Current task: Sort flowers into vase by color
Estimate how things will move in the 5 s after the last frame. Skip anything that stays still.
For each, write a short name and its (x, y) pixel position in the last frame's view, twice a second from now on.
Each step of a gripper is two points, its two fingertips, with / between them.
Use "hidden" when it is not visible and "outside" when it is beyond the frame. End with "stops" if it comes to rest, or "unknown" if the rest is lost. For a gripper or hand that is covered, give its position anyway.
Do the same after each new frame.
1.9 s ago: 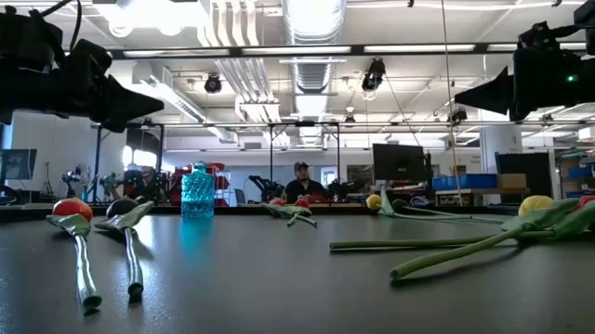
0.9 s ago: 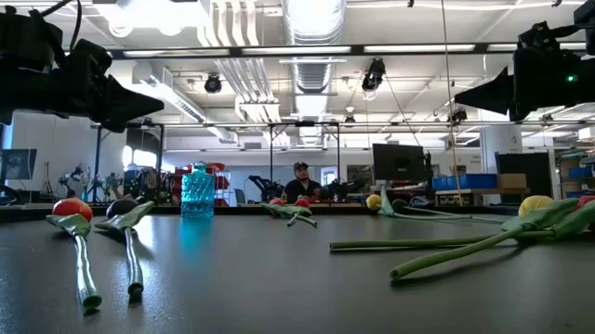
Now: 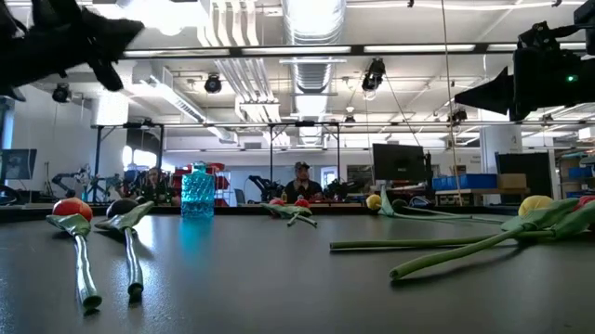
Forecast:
orange tulip: (77, 238) (77, 238) (77, 238) (77, 238) (77, 238) (77, 238) (77, 238) (75, 238) (76, 238) (77, 215) (78, 192)
dark purple tulip: (127, 235) (127, 235) (127, 235) (127, 235) (127, 235) (127, 235) (127, 235) (127, 235) (127, 235) (137, 240) (146, 245)
left gripper: (145, 26)/(142, 24) (178, 28)/(175, 26) (211, 30)/(208, 27) (189, 63)/(185, 61) (152, 103)/(149, 103) (159, 135)/(153, 136) (113, 198)/(97, 208) (111, 190)/(83, 205) (74, 220)/(45, 231) (76, 202)/(55, 210) (77, 185)/(65, 188)

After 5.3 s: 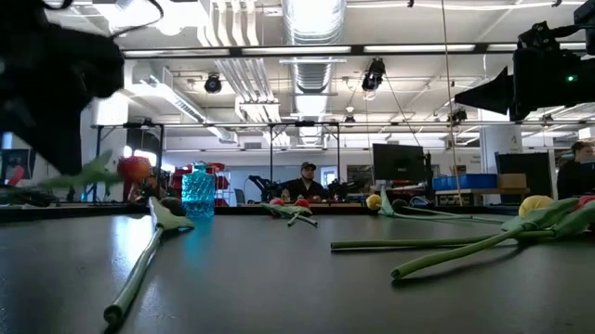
orange tulip: (79, 178) (141, 96) (188, 54) (204, 66) (206, 76) (206, 72) (232, 120) (279, 205) (280, 211) (280, 211) (280, 184)
dark purple tulip: (152, 248) (142, 249) stops
left gripper: (78, 174)/(71, 175) (145, 85)/(140, 84) (192, 40)/(188, 38) (207, 53)/(202, 53) (208, 64)/(204, 62) (210, 58)/(206, 57) (214, 69)/(204, 67) (219, 80)/(198, 79) (234, 124)/(221, 118) (262, 187)/(256, 184) (273, 176)/(268, 174)

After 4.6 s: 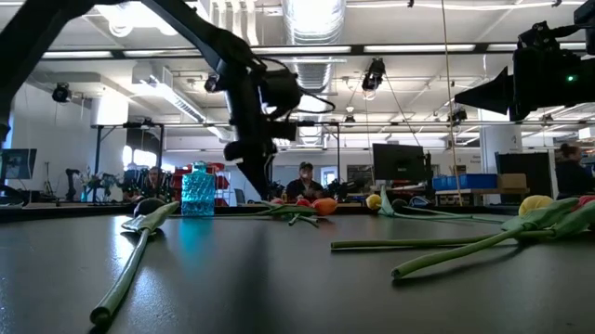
orange tulip: (280, 211) (280, 177) (279, 144) (272, 107) (238, 50) (231, 67) (227, 76) (210, 93) (201, 104) (197, 110) (193, 117)
blue glass vase: (198, 192) (198, 192) (198, 192) (198, 192) (198, 192) (198, 192) (198, 192) (198, 192) (195, 192) (189, 193) (183, 193)
left gripper: (268, 199)/(263, 198) (274, 170)/(270, 168) (281, 140)/(276, 139) (279, 103)/(275, 102) (244, 38)/(241, 36) (238, 58)/(234, 56) (232, 69)/(229, 67) (216, 86)/(212, 85) (207, 99)/(203, 98) (202, 109)/(198, 107) (198, 119)/(193, 117)

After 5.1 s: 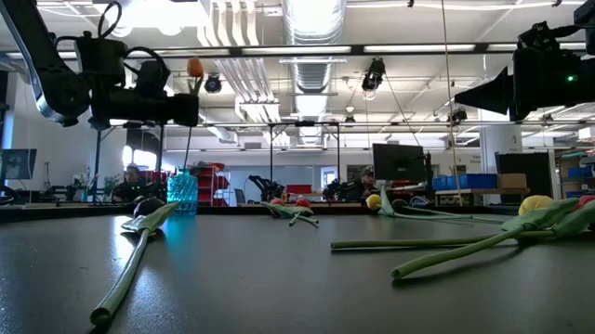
orange tulip: (192, 118) (190, 119) (187, 121) (184, 123) (180, 125) (172, 124) (167, 123) stops
left gripper: (197, 122)/(192, 119) (201, 121)/(188, 118) (204, 120)/(184, 117) (202, 118)/(181, 114) (194, 122)/(177, 118) (182, 128)/(168, 124) (173, 126)/(159, 123) (170, 122)/(154, 121) (168, 122)/(152, 121) (170, 101)/(158, 100) (170, 83)/(164, 83)

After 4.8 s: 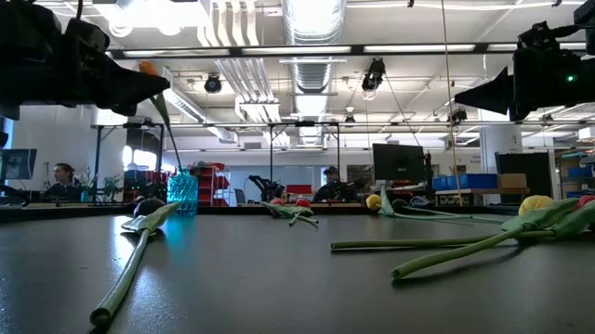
yellow tulip: (405, 212) (405, 212) (405, 212) (405, 212) (405, 212) (405, 212) (405, 212) (405, 212) (405, 212) (405, 212) (371, 186)
left gripper: (171, 84)/(164, 84) (172, 85)/(165, 85) (175, 90)/(168, 89) (177, 95)/(170, 94) (179, 96)/(171, 95) (179, 95)/(172, 95) (179, 102)/(171, 101) stops
right gripper: (454, 99)/(456, 96) (438, 116)/(443, 113) (411, 153)/(422, 150) (384, 190)/(401, 187) (382, 196)/(400, 195) (395, 182)/(413, 184) (397, 188)/(414, 189) (393, 191)/(412, 192) (383, 203)/(402, 203) (375, 214)/(392, 212) (356, 182)/(362, 180)

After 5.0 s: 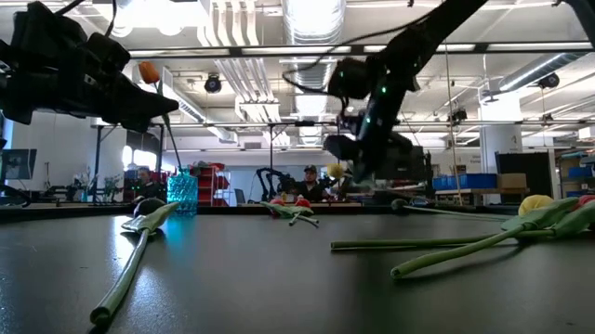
yellow tulip: (371, 186) (285, 113) (243, 68) (210, 68) (212, 69) (214, 70) (216, 81) (220, 89) (221, 90) (220, 102) (220, 101)
left gripper: (179, 106)/(172, 105) (171, 75)/(164, 75) (159, 61)/(152, 61) stops
right gripper: (356, 182)/(362, 180) (279, 102)/(284, 100) (243, 47)/(247, 46) (208, 51)/(213, 49) (212, 54)/(216, 53) (215, 57)/(220, 56) (218, 70)/(223, 69) (226, 78)/(231, 77) (229, 80)/(233, 79) (228, 90)/(233, 89) (230, 87)/(235, 86)

